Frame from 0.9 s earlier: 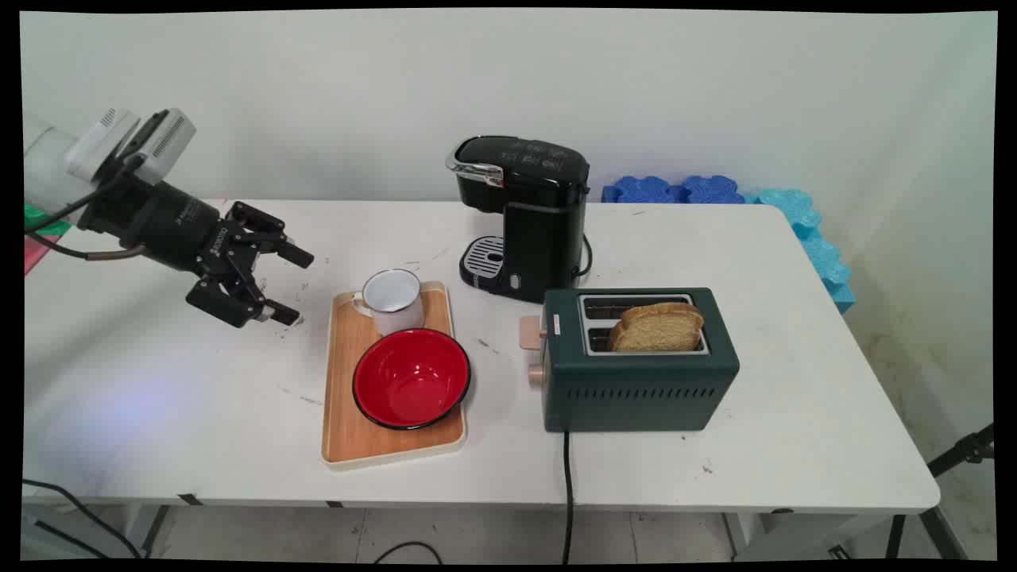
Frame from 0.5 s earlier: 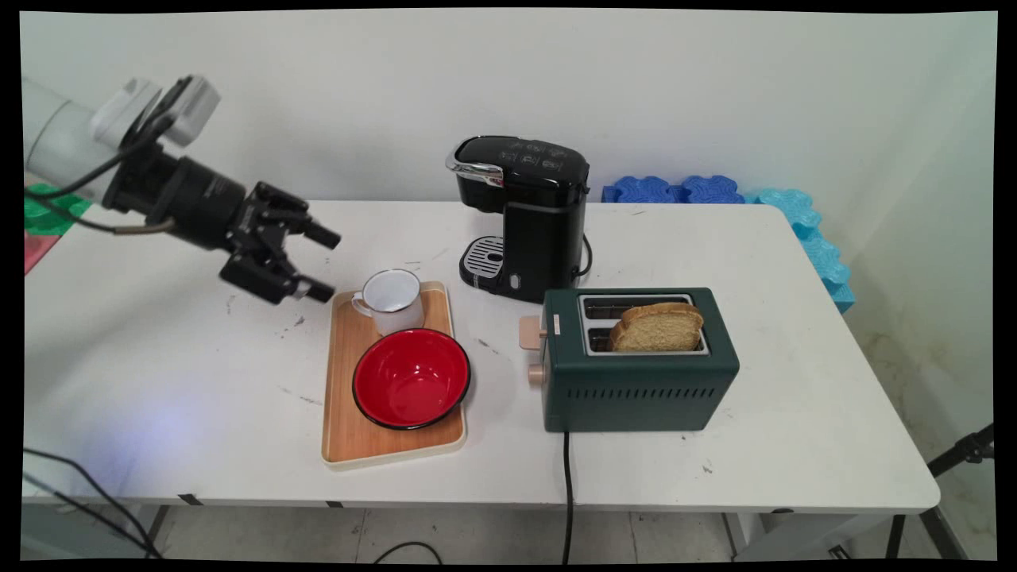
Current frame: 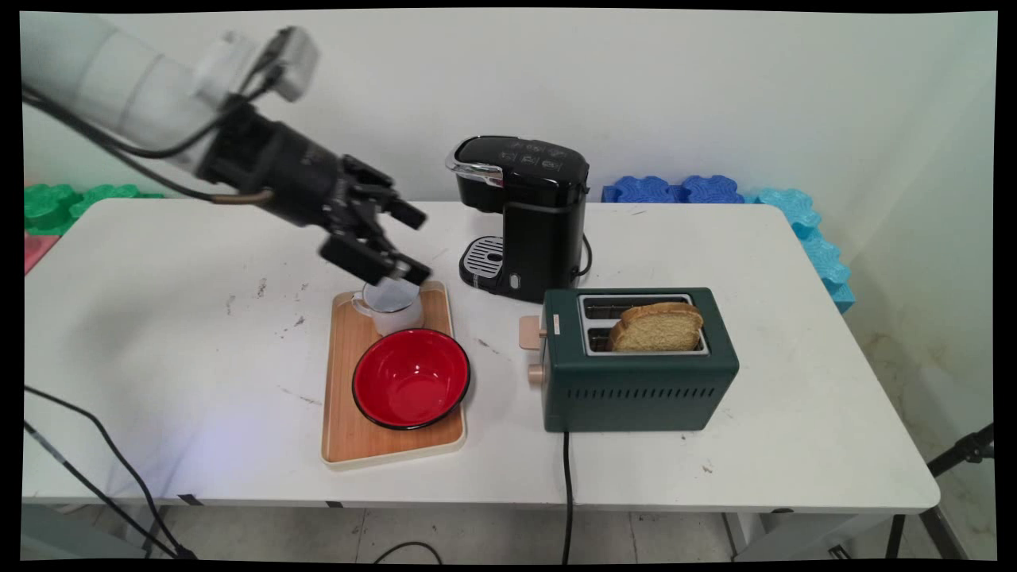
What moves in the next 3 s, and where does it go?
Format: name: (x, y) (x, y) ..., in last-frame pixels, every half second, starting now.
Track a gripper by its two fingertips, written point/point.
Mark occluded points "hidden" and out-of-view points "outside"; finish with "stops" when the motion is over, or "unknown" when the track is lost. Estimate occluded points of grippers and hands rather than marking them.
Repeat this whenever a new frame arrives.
beige toaster lever: (531, 332) (531, 332) (531, 333) (531, 340) (532, 353) (532, 357) (532, 361)
robot gripper: (423, 222)/(427, 276) (476, 272)/(475, 301) (525, 316)/(519, 324) (541, 331)/(535, 338) (547, 344)/(540, 351) stops

